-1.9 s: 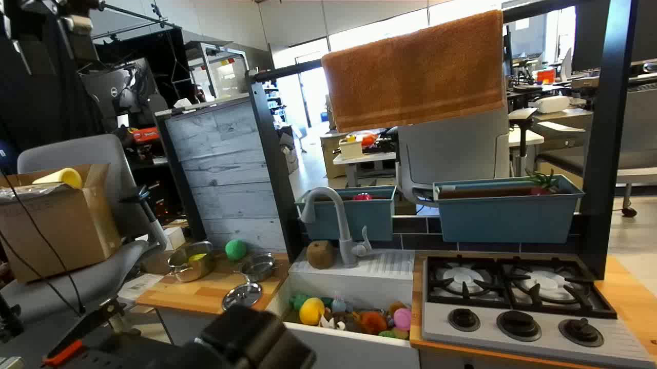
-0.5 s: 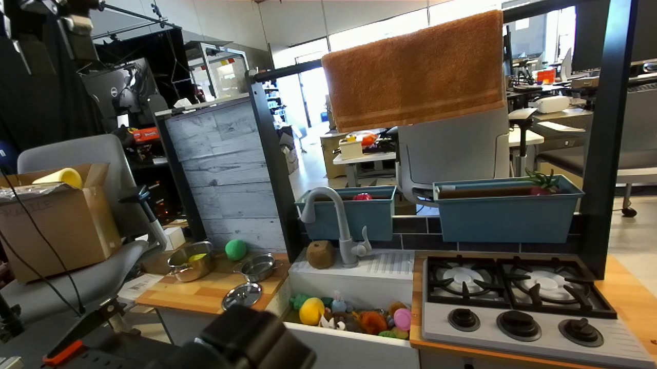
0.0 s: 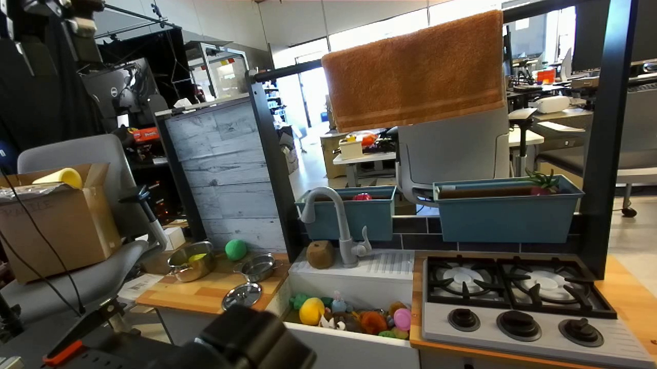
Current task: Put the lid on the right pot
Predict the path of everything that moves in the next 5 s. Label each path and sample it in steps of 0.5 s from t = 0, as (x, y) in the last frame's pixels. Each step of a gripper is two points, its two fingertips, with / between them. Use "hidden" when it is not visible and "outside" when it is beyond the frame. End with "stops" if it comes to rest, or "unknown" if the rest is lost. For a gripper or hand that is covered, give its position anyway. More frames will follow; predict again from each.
gripper: (91, 62)/(50, 77) (203, 135)/(150, 143) (242, 202)/(193, 211) (217, 250)/(172, 257) (226, 263)/(187, 268) (257, 261)/(222, 271) (255, 287)/(221, 298) (252, 291)/(228, 298) (254, 285)/(232, 291) (251, 285)/(244, 287) (249, 285)/(242, 287)

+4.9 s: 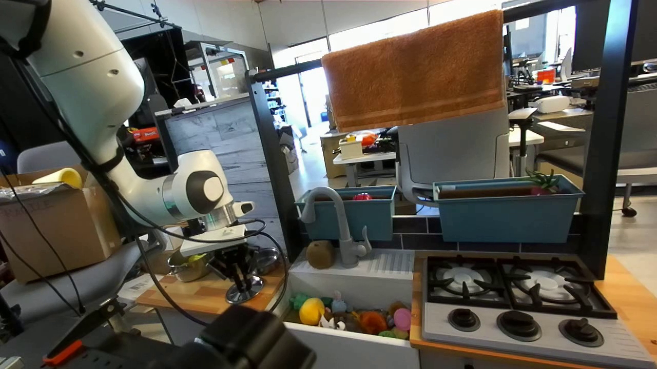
round steel lid: (244, 290) (242, 292) (240, 295) (231, 279) (224, 253) (248, 193) (268, 189) (252, 228) (238, 253) (250, 248) (265, 245)
gripper: (249, 285)/(242, 287) (246, 287)/(239, 289) (245, 289)/(238, 291) (244, 288)/(236, 290) (228, 249)/(220, 251) (255, 184)/(247, 186) (273, 185)/(266, 187) (267, 229)/(260, 231) (240, 249)/(233, 251) (262, 239)/(255, 241) (270, 241)/(264, 242)

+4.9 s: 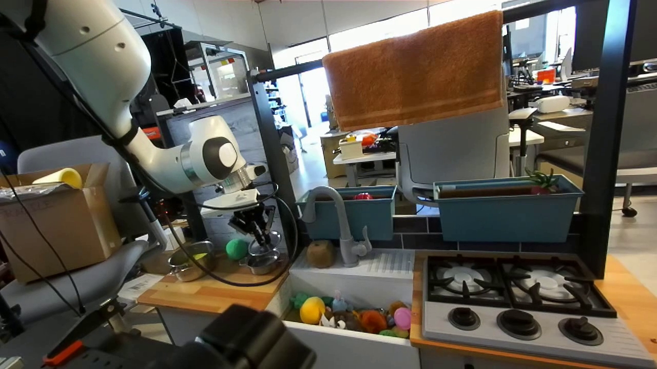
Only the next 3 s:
round steel lid: (265, 243) (264, 250) (263, 257) (260, 261) (256, 261) stops
gripper: (268, 240)/(262, 241) (271, 254)/(265, 255) (270, 257)/(264, 258) (267, 257)/(261, 258) (260, 258)/(254, 259) (263, 257)/(249, 260) (268, 252)/(239, 258)

